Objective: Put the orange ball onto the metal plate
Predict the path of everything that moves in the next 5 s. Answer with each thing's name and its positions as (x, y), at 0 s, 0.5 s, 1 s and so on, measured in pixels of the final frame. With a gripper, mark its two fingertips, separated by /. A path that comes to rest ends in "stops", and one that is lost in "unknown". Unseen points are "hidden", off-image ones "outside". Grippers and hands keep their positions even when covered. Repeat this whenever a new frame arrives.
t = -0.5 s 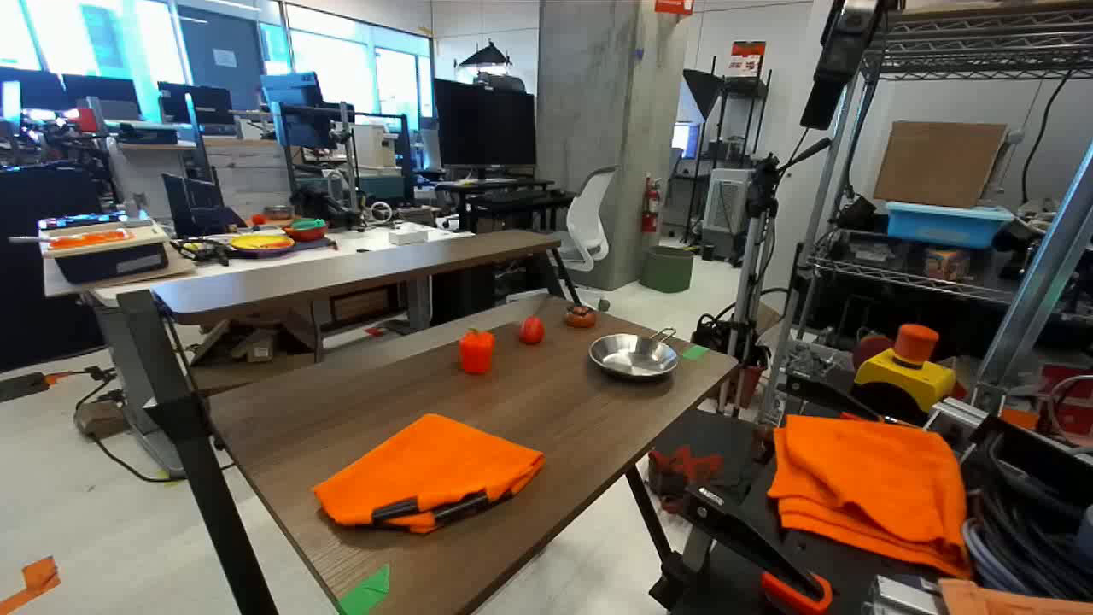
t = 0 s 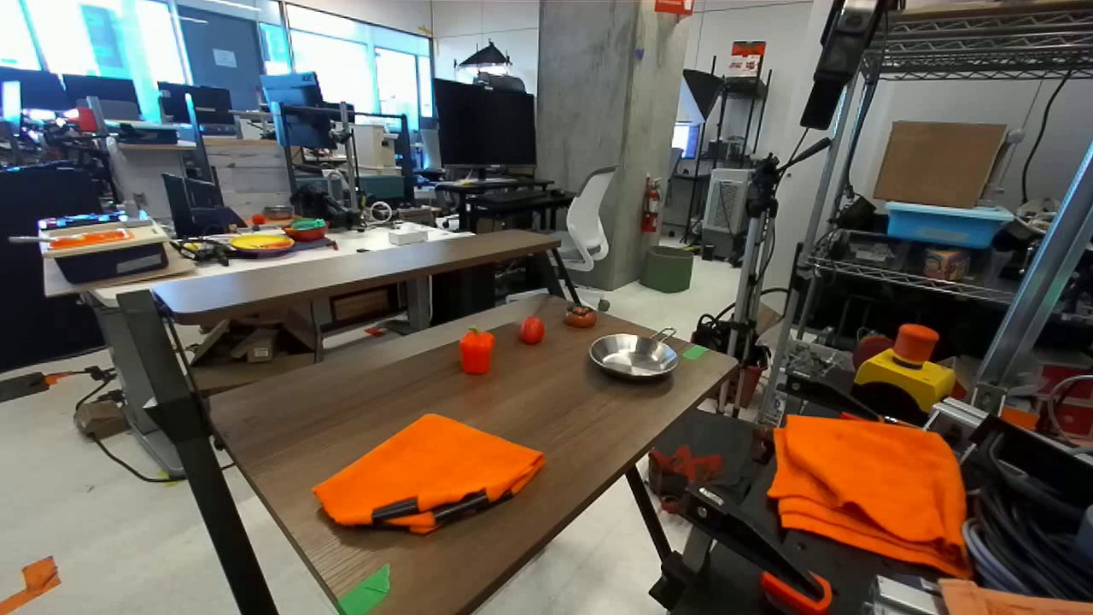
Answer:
gripper: (815, 127)/(831, 80) (804, 121)/(814, 69) (689, 76)/(647, 22) (646, 108)/(593, 73) (609, 155)/(554, 129) (575, 202)/(521, 184) (558, 248)/(506, 236) (548, 283)/(496, 276) (549, 306)/(498, 305) (557, 317)/(507, 318) (554, 327)/(528, 329)

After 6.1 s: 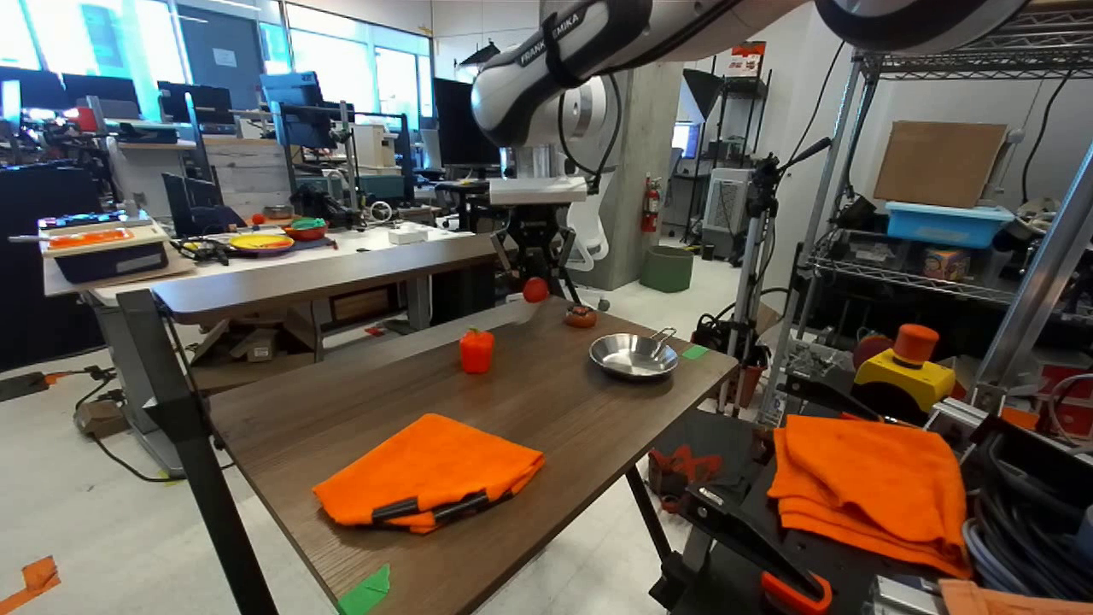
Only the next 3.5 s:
orange ball: (535, 289) (545, 323) (555, 334) (563, 322) (604, 309) (637, 301) (632, 319) (626, 346)
gripper: (547, 288)/(524, 290) (558, 329)/(535, 331) (563, 332)/(540, 332) (572, 322)/(548, 321) (614, 310)/(589, 306) (650, 303)/(625, 298) (644, 318)/(619, 314) (643, 348)/(618, 347)

